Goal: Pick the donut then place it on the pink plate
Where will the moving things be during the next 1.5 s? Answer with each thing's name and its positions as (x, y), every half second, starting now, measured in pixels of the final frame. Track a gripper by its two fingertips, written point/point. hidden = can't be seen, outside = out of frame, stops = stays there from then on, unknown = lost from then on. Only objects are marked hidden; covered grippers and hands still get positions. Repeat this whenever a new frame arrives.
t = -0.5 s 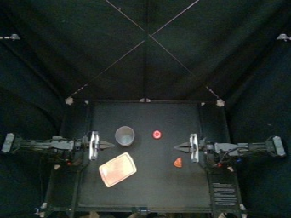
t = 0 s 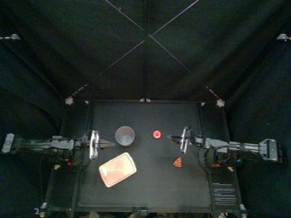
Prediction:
right gripper: (167, 137)/(167, 136) (162, 139)/(163, 128) (158, 136)/(161, 126) (155, 138)/(157, 128)

